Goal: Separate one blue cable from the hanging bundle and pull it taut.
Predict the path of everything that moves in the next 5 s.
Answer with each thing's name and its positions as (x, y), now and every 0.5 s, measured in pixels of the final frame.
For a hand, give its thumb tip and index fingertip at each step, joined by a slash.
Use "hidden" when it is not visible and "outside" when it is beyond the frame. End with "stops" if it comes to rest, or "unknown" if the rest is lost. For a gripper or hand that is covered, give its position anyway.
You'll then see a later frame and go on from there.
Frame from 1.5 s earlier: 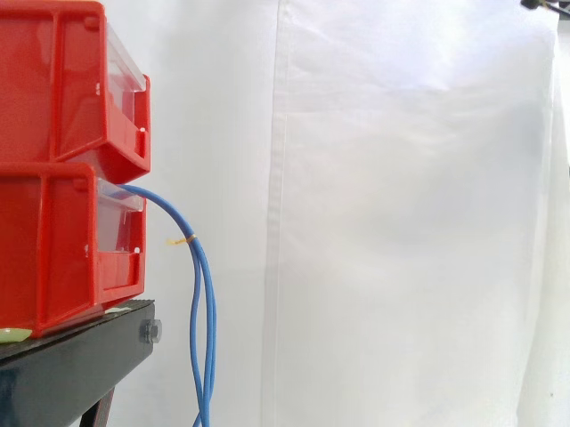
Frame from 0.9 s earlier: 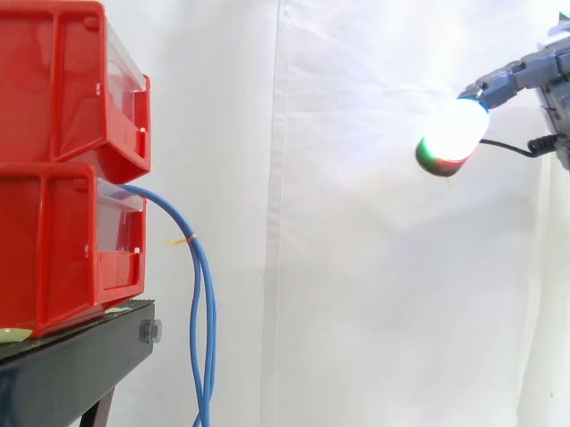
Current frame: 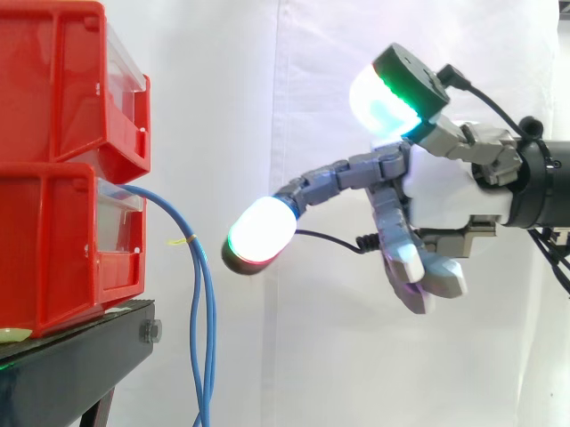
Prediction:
blue cable: (197, 270) (200, 269) (203, 268) (207, 267) (227, 265) (248, 264) (269, 262) (279, 254) (279, 253) (283, 247) (288, 244)
blue cable: (207, 272) (210, 272) (214, 271) (217, 270) (234, 269) (250, 267) (266, 265) (279, 254) (282, 255) (289, 248) (310, 238)
blue cable: (208, 270) (211, 269) (215, 268) (218, 268) (235, 265) (251, 261) (267, 258) (279, 251) (280, 251) (285, 246) (305, 238)
yellow twist tie: (183, 240) (183, 239) (184, 238) (185, 238) (192, 226) (199, 214) (207, 203) (209, 197) (208, 198) (210, 196) (211, 210)
robot hand with glowing fingertips: (361, 82)/(242, 251) (341, 99)/(216, 272) (321, 116)/(190, 292) (301, 133)/(164, 313) (289, 165)/(187, 311) (277, 197)/(210, 309) (265, 230)/(233, 307) (265, 153)/(251, 294) (260, 205)/(251, 292) (265, 200)/(260, 283) (281, 194)/(281, 267)

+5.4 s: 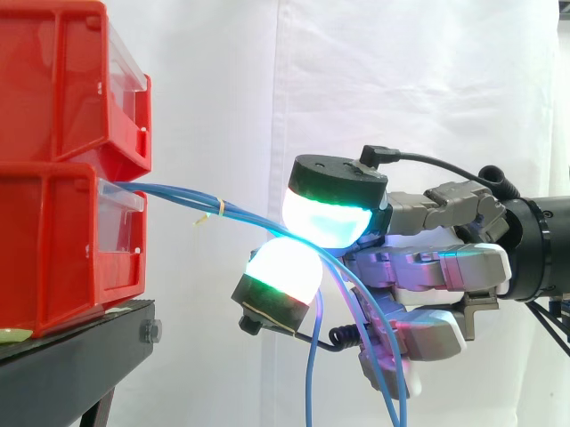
blue cable: (294, 246) (291, 248) (282, 254) (279, 249) (280, 249) (279, 250) (278, 243) (274, 240) (271, 240) (269, 241) (269, 246)
blue cable: (312, 246) (311, 246) (301, 264) (247, 262) (233, 262) (230, 263) (232, 262) (227, 263) (222, 265) (220, 266) (216, 269)
blue cable: (307, 248) (305, 248) (295, 258) (287, 250) (288, 250) (290, 253) (290, 247) (286, 246) (282, 248) (275, 252) (245, 261)
yellow twist tie: (214, 212) (213, 210) (214, 215) (216, 219) (215, 217) (215, 216) (216, 213) (216, 216) (216, 219) (215, 222) (212, 226)
robot hand with glowing fingertips: (289, 212)/(292, 282) (289, 212)/(290, 282) (285, 233)/(283, 302) (296, 247)/(278, 307) (273, 186)/(281, 307) (277, 226)/(281, 308) (271, 162)/(279, 299) (265, 186)/(274, 292) (261, 216)/(270, 292) (262, 227)/(265, 296) (271, 226)/(265, 304)

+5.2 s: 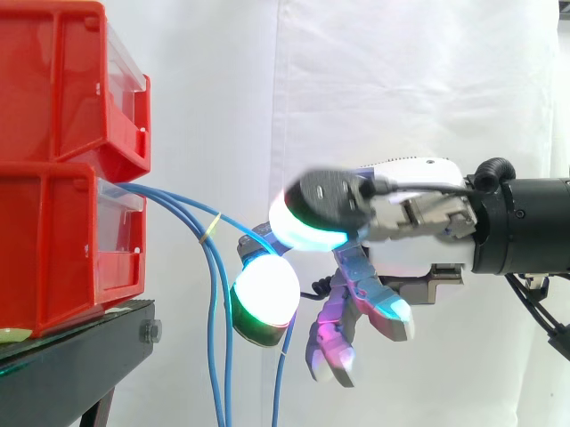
blue cable: (270, 248) (268, 244) (265, 249) (262, 251) (266, 237) (288, 192) (290, 185) (289, 190) (302, 210) (327, 202) (336, 190)
yellow twist tie: (210, 228) (212, 224) (209, 230) (209, 230) (206, 233) (202, 239) (198, 246) stops
robot hand with glowing fingertips: (278, 215)/(268, 310) (254, 185)/(265, 304) (262, 265)/(263, 317) (251, 227)/(263, 321) (255, 240)/(260, 295) (260, 162)/(266, 235) (264, 124)/(269, 227) (282, 216)/(272, 236) (304, 245)/(287, 261) (335, 240)/(307, 245) (342, 233)/(317, 226)

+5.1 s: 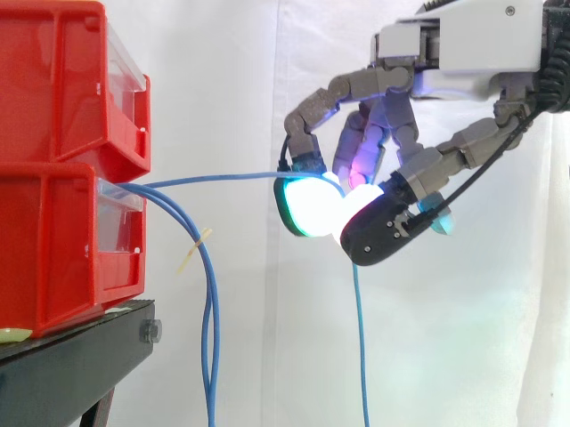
blue cable: (338, 188) (357, 237) (380, 237) (397, 230) (400, 232) (390, 238) (370, 243) (361, 227) (356, 215) (355, 226) (354, 230)
robot hand with glowing fingertips: (344, 231)/(319, 222) (415, 285)/(384, 298) (455, 288)/(428, 321) (485, 289)/(461, 333) (479, 268)/(468, 337) (465, 250)/(470, 337) (471, 278)/(473, 337) (479, 262)/(482, 324) (491, 242)/(494, 306) (500, 252)/(504, 316) (504, 256)/(509, 320)

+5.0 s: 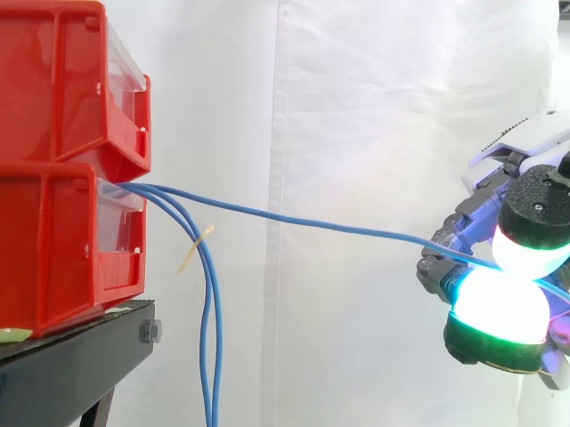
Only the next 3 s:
blue cable: (354, 230) (364, 193) (381, 169) (399, 151) stops
robot hand with glowing fingertips: (504, 256)/(509, 320) (476, 227)/(477, 293) (440, 183)/(439, 248) (405, 138)/(403, 201) stops

